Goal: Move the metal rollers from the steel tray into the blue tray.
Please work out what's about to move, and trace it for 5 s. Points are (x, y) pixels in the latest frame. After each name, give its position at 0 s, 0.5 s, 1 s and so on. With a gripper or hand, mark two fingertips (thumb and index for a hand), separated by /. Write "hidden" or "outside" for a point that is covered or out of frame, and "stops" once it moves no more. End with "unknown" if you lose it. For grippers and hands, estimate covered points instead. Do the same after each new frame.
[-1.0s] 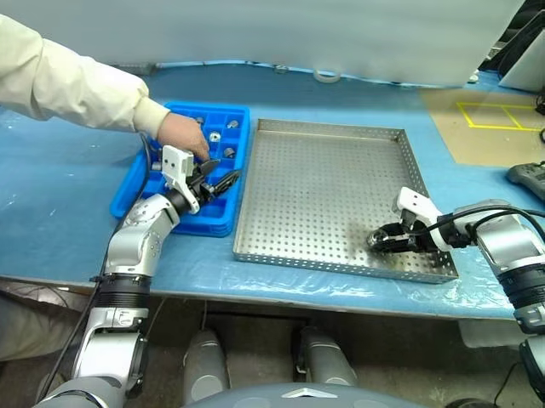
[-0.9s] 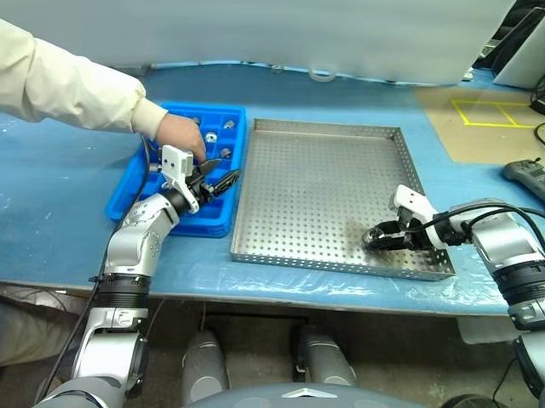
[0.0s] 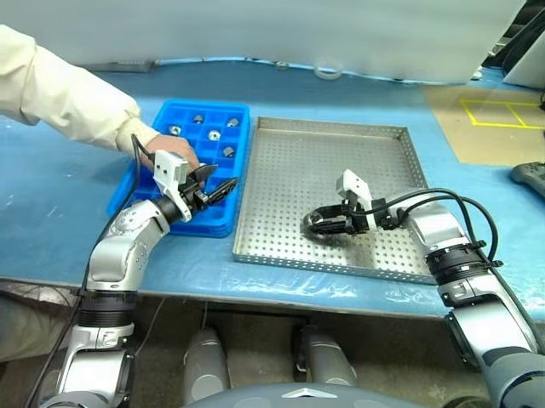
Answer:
metal roller: (314, 219) (279, 213) (234, 176) hidden (209, 178) hidden hidden hidden hidden (174, 204) (200, 194)
metal roller: hidden (264, 159) hidden (284, 173) (287, 173) (285, 174) (272, 175) (258, 174) (241, 167) (181, 89) (149, 155)
left gripper: (218, 165)/(238, 180) (231, 169)/(250, 184) (232, 131)/(255, 143) (187, 158)/(209, 172) (182, 163)/(205, 176) (210, 162)/(231, 178) (242, 152)/(262, 165) (248, 151)/(269, 161) (234, 156)/(253, 161) (176, 82)/(198, 84) (146, 147)/(166, 150)
right gripper: (308, 228)/(313, 212) (272, 223)/(274, 209) (223, 184)/(229, 170) (194, 189)/(206, 175) (205, 184)/(220, 170) (233, 175)/(254, 155) (300, 143)/(326, 137) (332, 139)/(359, 137) (333, 147)/(359, 145) (300, 149)/(326, 143) (280, 158)/(305, 151)
human hand: (187, 177)/(199, 173) (266, 156)/(270, 148) (274, 139)/(282, 127) outside outside outside outside outside outside outside outside

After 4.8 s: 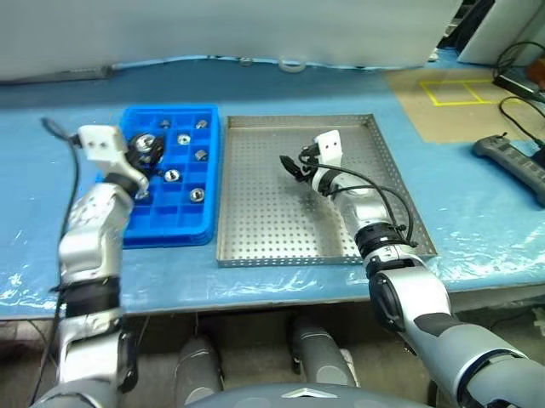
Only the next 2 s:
metal roller: (197, 196) (206, 192) (210, 190) stops
metal roller: (146, 144) (154, 172) (165, 197) (176, 210) (177, 210)
left gripper: (141, 136)/(162, 139) (154, 163)/(172, 167) (161, 178)/(184, 186) (169, 145)/(201, 158) (192, 102)/(225, 118)
right gripper: (280, 156)/(305, 149) (280, 161)/(305, 154) (285, 166)/(309, 158) (287, 151)/(312, 146) (279, 131)/(304, 128)

